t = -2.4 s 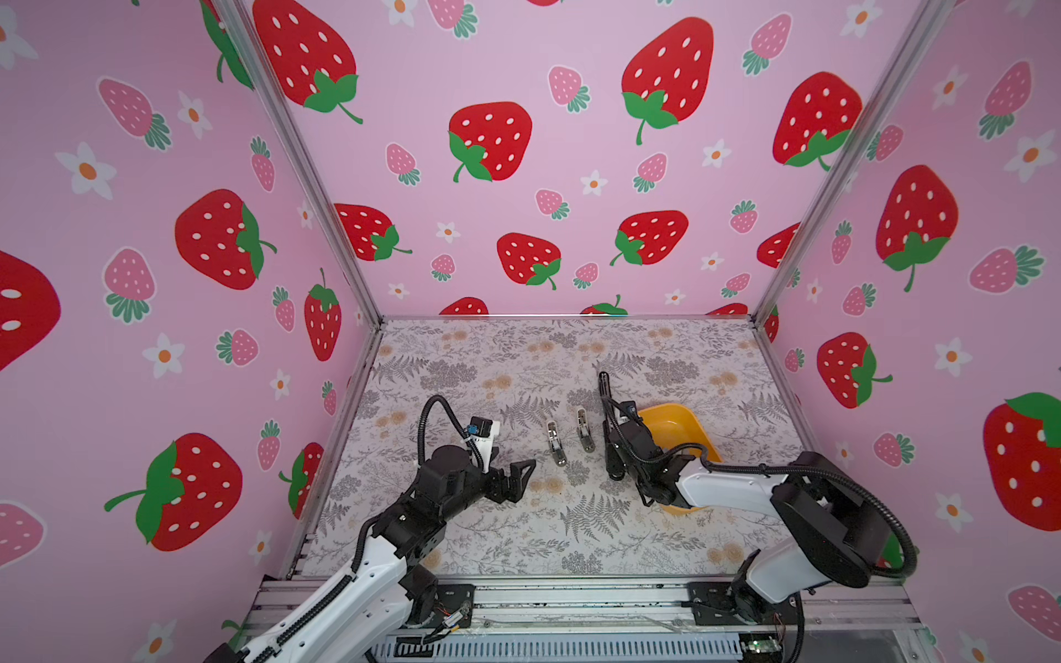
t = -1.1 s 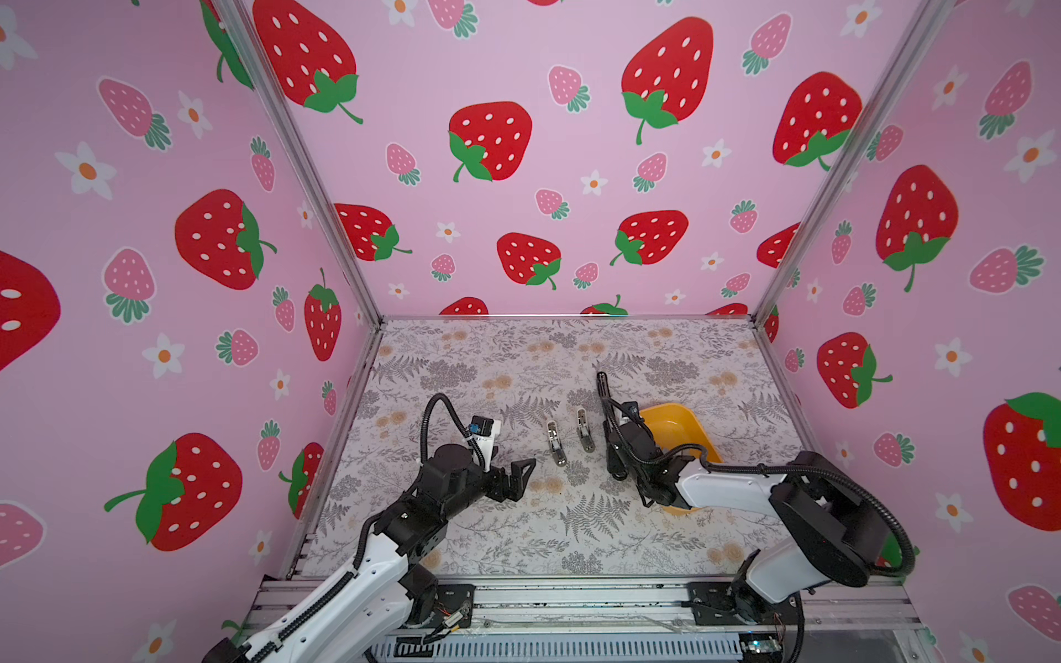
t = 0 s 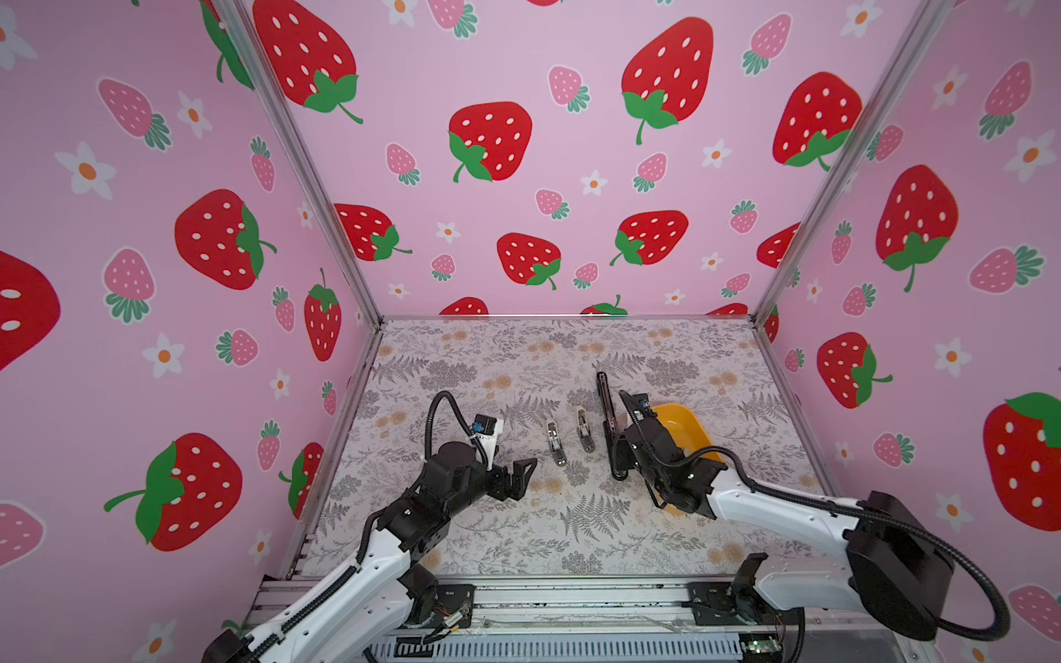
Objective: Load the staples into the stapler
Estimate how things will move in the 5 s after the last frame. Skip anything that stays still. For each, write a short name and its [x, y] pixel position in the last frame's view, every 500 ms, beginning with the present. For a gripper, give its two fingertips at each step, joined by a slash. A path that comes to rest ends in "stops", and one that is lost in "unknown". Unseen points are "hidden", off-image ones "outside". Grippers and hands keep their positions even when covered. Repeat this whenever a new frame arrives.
robot's left gripper: [500, 447]/[534, 461] [489, 439]/[526, 450] [470, 446]/[510, 451] [470, 445]/[509, 450] [471, 449]/[511, 454] [472, 450]/[511, 455] [466, 450]/[506, 454] [461, 442]/[502, 445] stops
robot's right gripper: [613, 433]/[624, 432] [626, 410]/[666, 412] [654, 406]/[697, 415] [668, 428]/[693, 435] [665, 449]/[685, 454] [665, 445]/[685, 451] [659, 439]/[679, 445] [661, 419]/[676, 426] [671, 444]/[681, 448] [675, 453]/[685, 457] [675, 451]/[682, 454]

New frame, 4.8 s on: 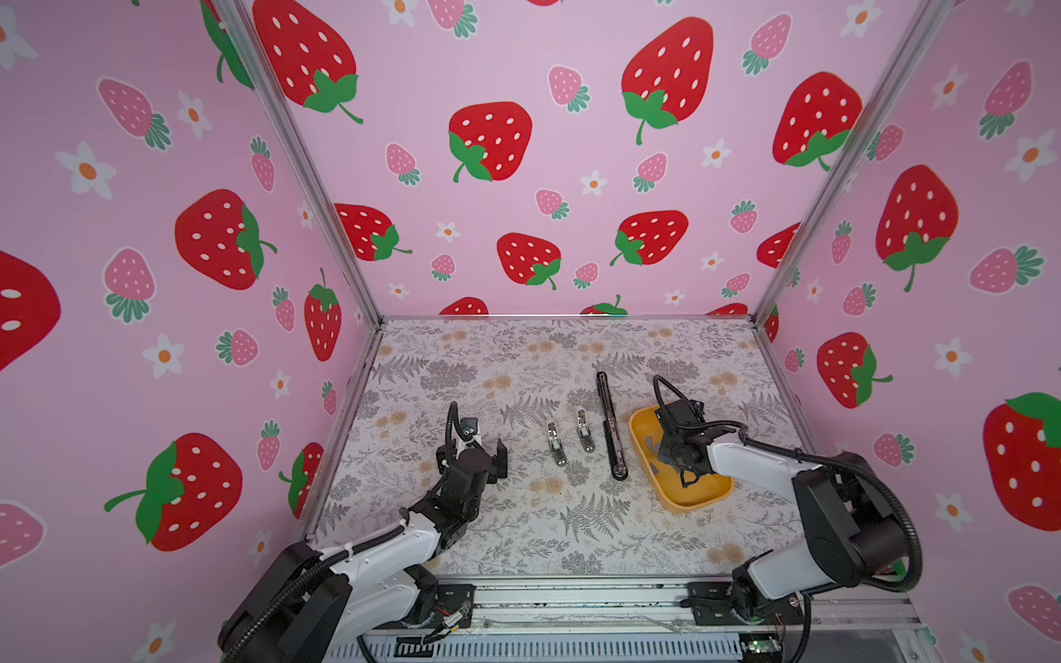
robot's right gripper: [675, 452]/[684, 455] [675, 451]/[682, 454] [674, 446]/[684, 449] [673, 447]/[681, 450] [671, 447]/[680, 450] [671, 447]/[679, 450] [673, 447]/[677, 448] [677, 436]/[681, 438] [617, 408]/[620, 408] [556, 442]/[559, 441] [554, 443]/[557, 442]

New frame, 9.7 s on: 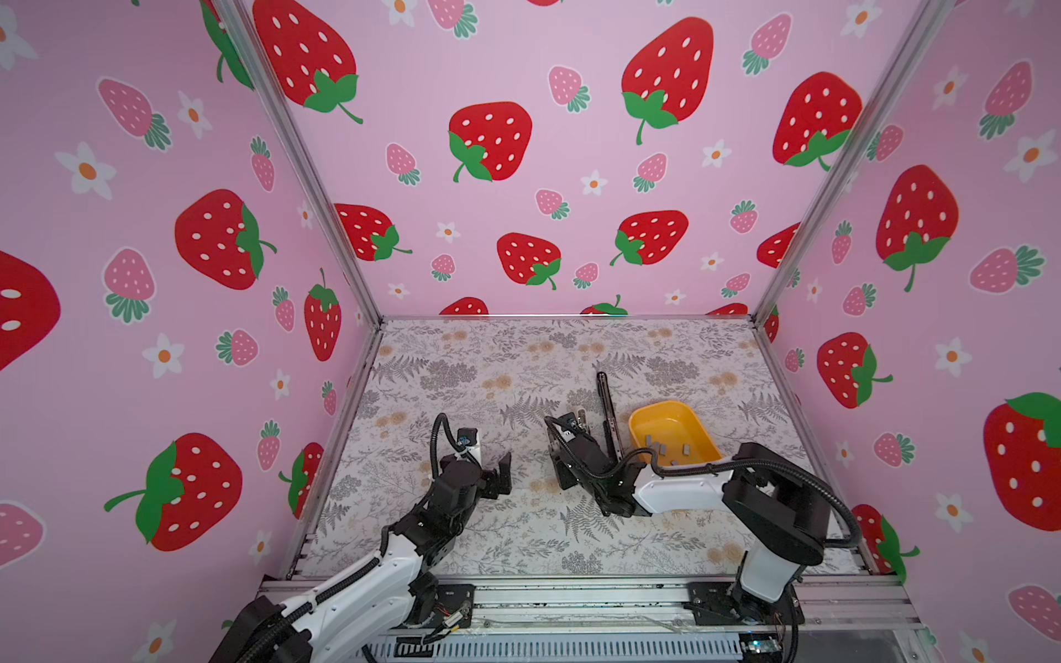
small beige stapler: [555, 444] [555, 446] [555, 448] [555, 448] [555, 448] [554, 449] [552, 449] [550, 455] [550, 460] stops
robot's left gripper: [469, 450]/[508, 454] [469, 451]/[508, 455] [469, 451]/[508, 455] [456, 437]/[494, 433] [469, 437]/[502, 431] [488, 438]/[514, 432] [495, 433]/[521, 429] [509, 431]/[536, 431] [513, 440]/[541, 446] stops
robot's right gripper: [551, 454]/[568, 448] [557, 453]/[570, 449] [561, 453]/[571, 450] [561, 460]/[583, 451] [557, 467]/[575, 457] [556, 463]/[566, 457] [553, 464]/[561, 459] [542, 470]/[550, 464] [539, 471]/[547, 466] [542, 470]/[557, 459] [541, 458]/[548, 453]

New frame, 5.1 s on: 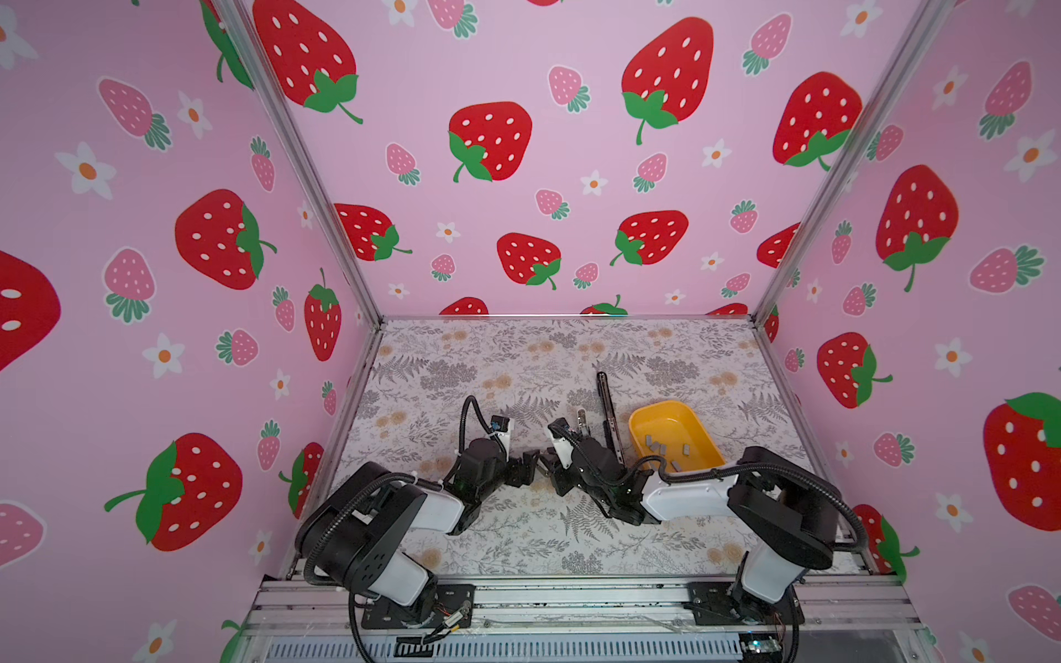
robot's left gripper: [509, 446]/[538, 453] [511, 445]/[539, 452] [509, 446]/[537, 454] [501, 445]/[531, 453] [490, 429]/[524, 436] [472, 429]/[509, 433] [470, 437]/[508, 440] [471, 436]/[508, 435] [494, 395]/[530, 398] [509, 362]/[544, 369] [507, 358]/[543, 368]
robot's right gripper: [540, 457]/[547, 452] [541, 462]/[548, 458] [541, 463]/[547, 460] [543, 464]/[551, 458] [558, 455]/[574, 447] [579, 458]/[597, 452] [576, 450]/[601, 443] [578, 432]/[599, 427] [614, 407]/[630, 406] [631, 405]/[648, 407] [657, 418]/[672, 421]

